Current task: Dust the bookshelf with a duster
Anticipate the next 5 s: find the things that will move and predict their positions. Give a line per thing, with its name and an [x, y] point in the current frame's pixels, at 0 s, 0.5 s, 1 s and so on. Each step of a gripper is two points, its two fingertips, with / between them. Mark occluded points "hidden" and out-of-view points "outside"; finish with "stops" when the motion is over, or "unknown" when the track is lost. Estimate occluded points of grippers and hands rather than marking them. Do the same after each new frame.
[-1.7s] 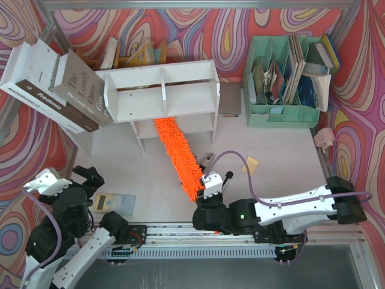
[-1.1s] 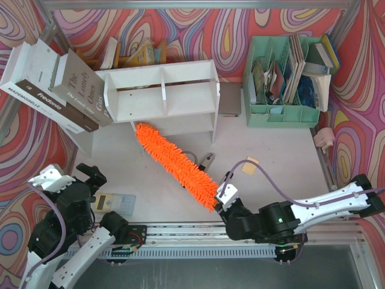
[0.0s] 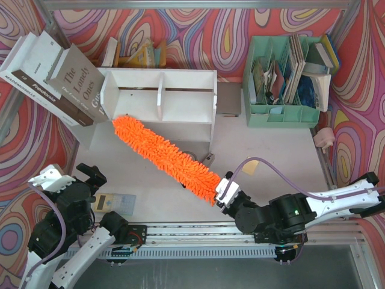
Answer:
orange fluffy duster: [180, 167] [175, 165] [176, 175] [176, 177] [175, 176] [175, 178] [173, 177] [173, 178] [173, 179] [175, 180] [188, 179]
robot's right gripper: [217, 198]/[220, 192] [212, 196]/[216, 191] [211, 202]/[214, 197] [210, 197]/[214, 191] [210, 199]/[213, 194] [209, 196]/[212, 190] [206, 197]/[209, 192] [206, 197]/[209, 191] [206, 189]/[209, 184] [209, 202]/[212, 197] [212, 201]/[216, 197]

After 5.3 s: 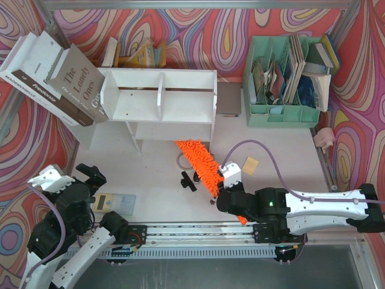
orange fluffy duster: [206, 172] [197, 173] [183, 175] [170, 176] [171, 177] [182, 177] [194, 177] [206, 176] [205, 175] stops
robot's right gripper: [220, 195]/[225, 192] [203, 197]/[209, 195] [175, 201]/[180, 199] [173, 204]/[178, 201] [183, 204]/[189, 203] [197, 202]/[203, 202] [196, 202]/[202, 202] [207, 199]/[212, 199] [202, 198]/[208, 199] [201, 198]/[206, 198] [205, 198]/[211, 199]

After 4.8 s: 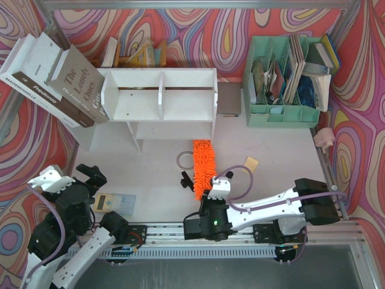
orange fluffy duster: [204, 173] [205, 170] [206, 170] [205, 169] [205, 169] [205, 168] [191, 172] [183, 173] [205, 169] [193, 175] [188, 178]
robot's right gripper: [204, 200]/[209, 200] [204, 197]/[210, 197] [206, 197]/[211, 197] [205, 195]/[211, 196] [206, 196]/[211, 197] [205, 194]/[210, 195] [199, 194]/[204, 194] [186, 200]/[191, 199] [208, 194]/[213, 195] [198, 201]/[204, 199] [191, 202]/[196, 201]

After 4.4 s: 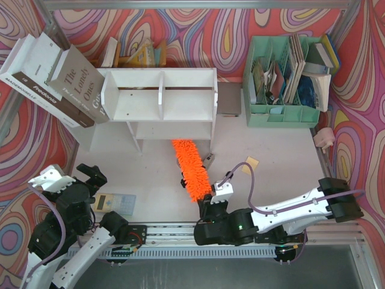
orange fluffy duster: [194, 175] [189, 177] [183, 180] [178, 183] [176, 186] [177, 188] [177, 189] [177, 191] [168, 198] [157, 184] [148, 176]
robot's right gripper: [199, 200]/[205, 199] [191, 202]/[196, 201] [185, 205]/[190, 203] [190, 208]/[195, 206] [191, 212]/[196, 209] [193, 213]/[198, 211] [192, 214]/[197, 211] [196, 216]/[200, 213] [195, 224]/[199, 220] [176, 214]/[181, 210] [166, 205]/[171, 201]

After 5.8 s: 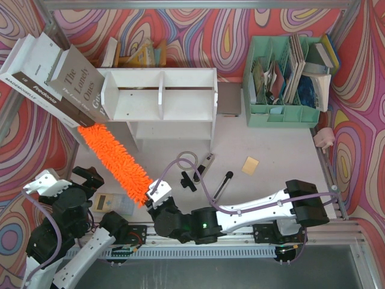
orange fluffy duster: [125, 171] [114, 169] [116, 169] [122, 165] [124, 166] [116, 171] [125, 169] [111, 172] [113, 173] [115, 173] [118, 178]
robot's left gripper: [72, 183]/[92, 167] [72, 183]/[92, 167] [72, 183]/[92, 168] [72, 183]/[92, 168] [72, 183]/[91, 168] [72, 183]/[91, 168] [72, 183]/[91, 168] [72, 183]/[91, 168] [74, 181]/[95, 167] [79, 179]/[100, 167] [79, 179]/[100, 166]
robot's right gripper: [146, 201]/[151, 197] [138, 194]/[144, 191] [138, 193]/[144, 190] [128, 192]/[134, 190] [127, 192]/[133, 190] [128, 197]/[134, 195] [129, 196]/[135, 194] [122, 201]/[127, 198] [129, 203]/[134, 200] [131, 203]/[136, 199] [138, 208]/[143, 204]

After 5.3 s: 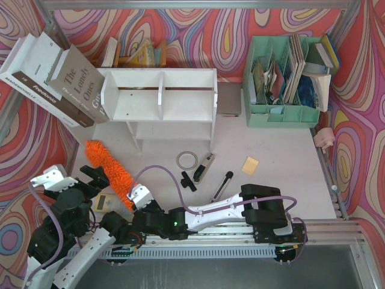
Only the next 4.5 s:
orange fluffy duster: [119, 180] [117, 175] [117, 173] [115, 166] [115, 167] [116, 165] [117, 155] [119, 159] [121, 160] [123, 162]
robot's right gripper: [139, 209]/[144, 205] [134, 197]/[139, 194] [142, 206]/[147, 203] [134, 193]/[139, 189] [133, 192]/[138, 189] [137, 196]/[142, 193] [133, 175]/[138, 172] [139, 190]/[144, 187] [140, 186]/[145, 184] [128, 191]/[135, 190]

